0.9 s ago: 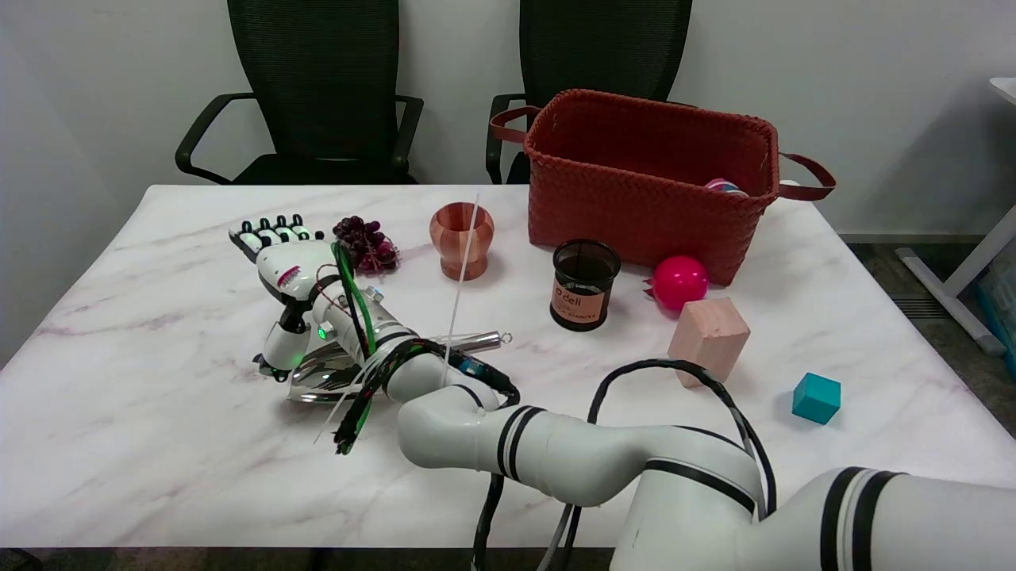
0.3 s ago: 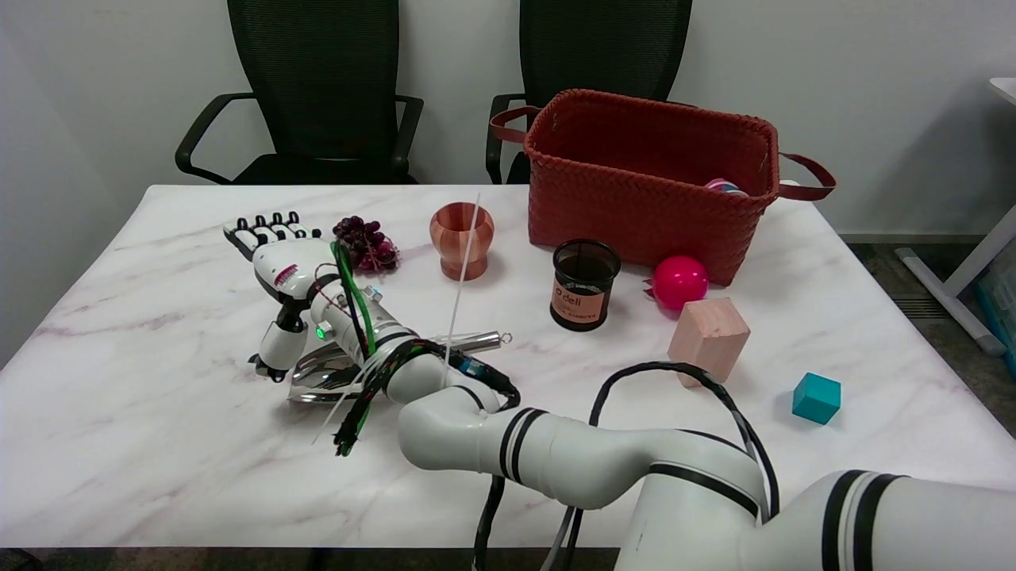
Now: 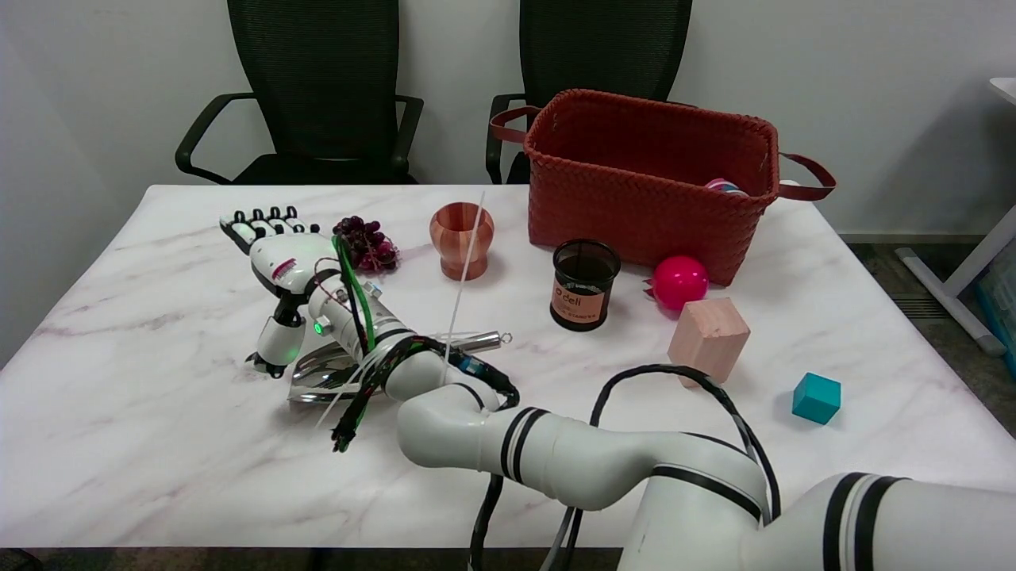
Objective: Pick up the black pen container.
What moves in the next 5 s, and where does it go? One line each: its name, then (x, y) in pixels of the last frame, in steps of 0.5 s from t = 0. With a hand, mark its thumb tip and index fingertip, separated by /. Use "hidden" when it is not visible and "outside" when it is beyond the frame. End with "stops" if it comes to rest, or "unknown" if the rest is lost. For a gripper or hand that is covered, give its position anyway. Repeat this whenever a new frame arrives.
robot hand: (251, 360)/(224, 224) (252, 328)/(246, 175) (290, 274)/(318, 132) (357, 242)/(414, 106) (420, 237)/(504, 101) (455, 265)/(570, 123) (497, 274)/(616, 153) (516, 273)/(632, 170) (531, 272)/(644, 184) (540, 275)/(646, 197) (538, 279)/(638, 204)

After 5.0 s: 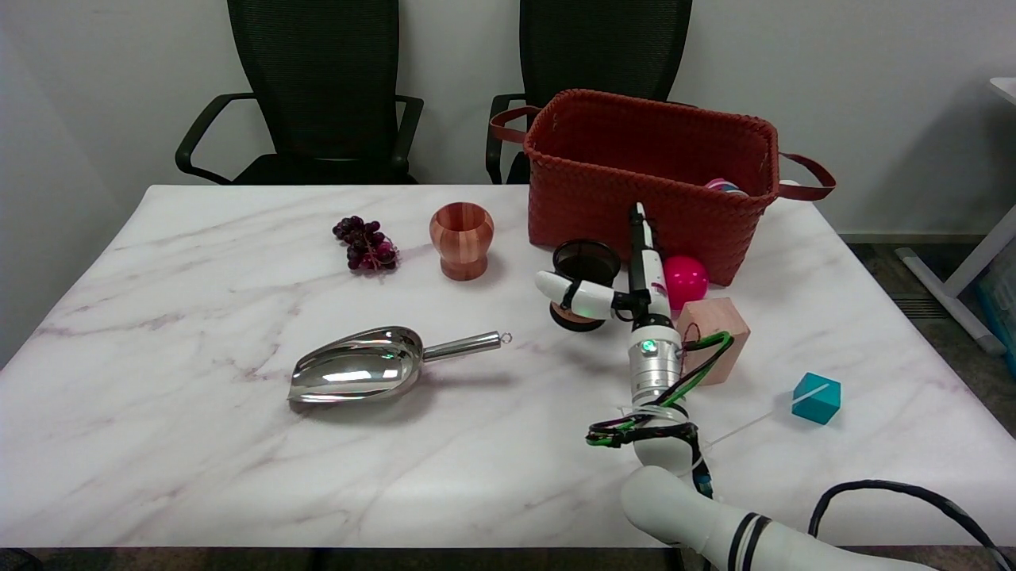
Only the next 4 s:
black pen container: (584, 285) (584, 285) (584, 285) (584, 285) (581, 287) (576, 290) (567, 275) (560, 244) (556, 198)
robot hand: (538, 279)/(638, 203) (537, 284)/(632, 214) (537, 289)/(629, 221) (537, 293)/(625, 229) (538, 290)/(602, 239) (541, 282)/(567, 252) (534, 262)/(559, 236) (526, 228)/(551, 202) (518, 184)/(546, 152)

